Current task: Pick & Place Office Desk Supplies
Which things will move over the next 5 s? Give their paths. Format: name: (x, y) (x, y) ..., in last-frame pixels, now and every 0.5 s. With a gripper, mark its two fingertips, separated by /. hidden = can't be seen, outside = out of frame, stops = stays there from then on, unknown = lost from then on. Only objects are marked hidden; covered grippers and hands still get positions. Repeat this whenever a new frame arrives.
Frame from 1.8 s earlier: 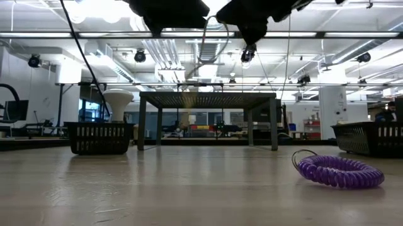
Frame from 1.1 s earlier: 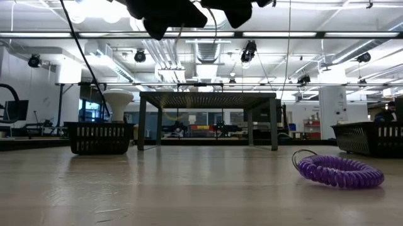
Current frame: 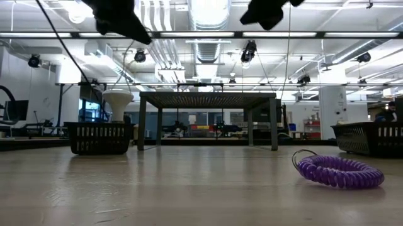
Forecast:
beige cord: (117, 82) (120, 112) hidden hidden hidden hidden hidden hidden hidden hidden hidden
purple coil keychain: (339, 171) (339, 171) (339, 171) (339, 171) (344, 174) (334, 174) (303, 156) (246, 82) (198, 39) (182, 42) (181, 45)
robot's left gripper: (152, 45)/(152, 45) (124, 83)/(125, 83) (125, 82)/(128, 81) (139, 61)/(145, 56) (146, 56)/(152, 46) (147, 54)/(153, 43) (147, 54)/(153, 43) (156, 47)/(159, 33) (177, 43)/(180, 26) (179, 48)/(182, 33) (179, 46)/(180, 44)
robot's right gripper: (251, 9)/(244, 20) (261, 59)/(255, 67) (263, 67)/(257, 75) (286, 77)/(274, 87) (326, 166)/(292, 168) (315, 190)/(285, 184) (281, 164)/(276, 163) (224, 64)/(223, 64) (196, 40)/(195, 40) (176, 39)/(176, 39) (177, 40)/(177, 39)

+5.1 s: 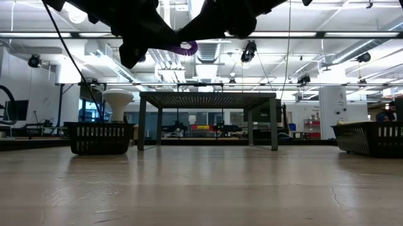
purple coil keychain: (181, 45) (179, 48) (100, 56) hidden hidden hidden hidden hidden hidden hidden hidden
robot's left gripper: (179, 46)/(180, 44) (178, 50)/(179, 47) (102, 60)/(103, 57) outside outside outside (90, 61)/(96, 49) (96, 89)/(98, 84) (98, 111)/(89, 116) (98, 129)/(93, 137) (92, 136)/(91, 136)
robot's right gripper: (177, 39)/(177, 39) (187, 35)/(187, 38) (230, 41)/(227, 45) (249, 48)/(245, 52) (251, 44)/(247, 49) (255, 50)/(251, 54) (257, 53)/(253, 57) (257, 53)/(253, 57) (257, 53)/(253, 58) (260, 60)/(256, 63) (261, 60)/(256, 64)

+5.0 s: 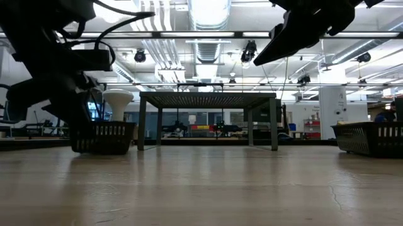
black plastic basket: (101, 137) (131, 76) (150, 58) (164, 68) (177, 78) (177, 79) (176, 81) stops
robot's left gripper: (92, 136)/(91, 136) (103, 87)/(102, 87) (149, 51)/(149, 51) (164, 72)/(164, 72) (166, 78)/(166, 78) (166, 82)/(165, 82) (170, 74)/(169, 75) (171, 53)/(172, 53) (174, 27)/(173, 22) outside outside
robot's right gripper: (261, 60)/(256, 64) (262, 63)/(257, 66) (262, 64)/(257, 67) (262, 64)/(258, 67) (262, 64)/(258, 67) (262, 64)/(258, 67) (262, 64)/(258, 67) (274, 59)/(269, 63) (366, 75)/(356, 81) (396, 113)/(387, 113) outside/(393, 133)

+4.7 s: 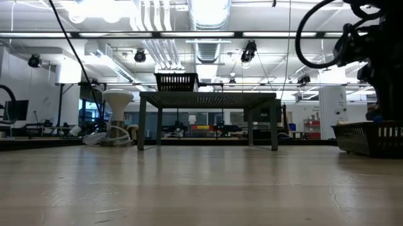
black plastic basket: (373, 139) (373, 138) (369, 124) (344, 76) (273, 64) (233, 76) (225, 79) (218, 81) stops
robot's right gripper: (400, 120)/(390, 120) outside/(398, 140) (402, 136)/(402, 136) (358, 59)/(358, 59) (273, 59)/(273, 59) (233, 75)/(233, 75) (224, 79)/(224, 79) (216, 83)/(216, 83) (218, 74)/(218, 74) (240, 40)/(239, 42) (263, 45)/(261, 48)

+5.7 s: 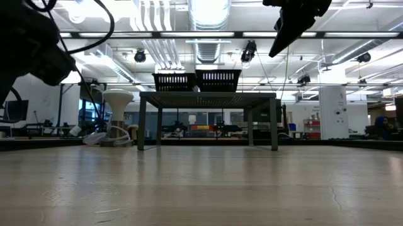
black plastic basket: hidden (3, 126) (68, 117) (147, 126) (205, 131) (204, 139) (204, 139) (204, 139) (204, 139) (204, 139) (237, 102)
robot's left gripper: outside outside (82, 98)/(82, 97) (204, 109)/(203, 110) (221, 125)/(221, 125) (221, 92)/(222, 91) (151, 69)/(152, 66) (111, 55)/(115, 48) (97, 68)/(100, 62) stops
robot's right gripper: (273, 54)/(271, 57) (272, 54)/(271, 56) (275, 53)/(274, 55) (284, 44)/(283, 46) (293, 54)/(292, 55) (292, 60)/(291, 62) (270, 43)/(268, 47) (228, 63)/(227, 71) (205, 97)/(205, 103) (208, 143)/(208, 140) (217, 123)/(217, 123)

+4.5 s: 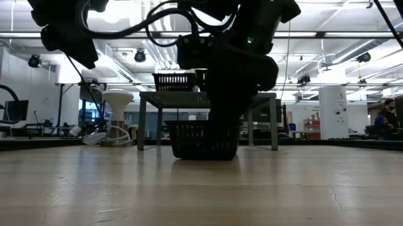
black plastic basket: (174, 83) (174, 83) (174, 83) (174, 83) (174, 83) (170, 83) (164, 83) stops
black plastic basket: (218, 81) (218, 81) (218, 81) (218, 81) (218, 81) (213, 81) (205, 81) stops
black plastic basket: (204, 139) (237, 102) (269, 65) (284, 50) (274, 68) (262, 77) (249, 80) (250, 79) (252, 80) stops
robot's left gripper: (94, 69)/(97, 61) (95, 68)/(97, 61) (95, 68)/(98, 61) (98, 67)/(102, 59) (100, 66)/(104, 59) (100, 66)/(104, 59) (100, 66)/(104, 59) (100, 66)/(103, 59) (100, 66)/(103, 59) (109, 51)/(110, 44) (112, 50)/(107, 47)
robot's right gripper: (208, 143)/(208, 140) (217, 123)/(217, 123) (270, 55)/(270, 55) (304, 25)/(304, 25) (286, 51)/(286, 51) (267, 74)/(267, 74) (255, 76)/(255, 76) (255, 72)/(255, 72) (259, 68)/(257, 67) (271, 40)/(270, 41) (296, 27)/(293, 31)

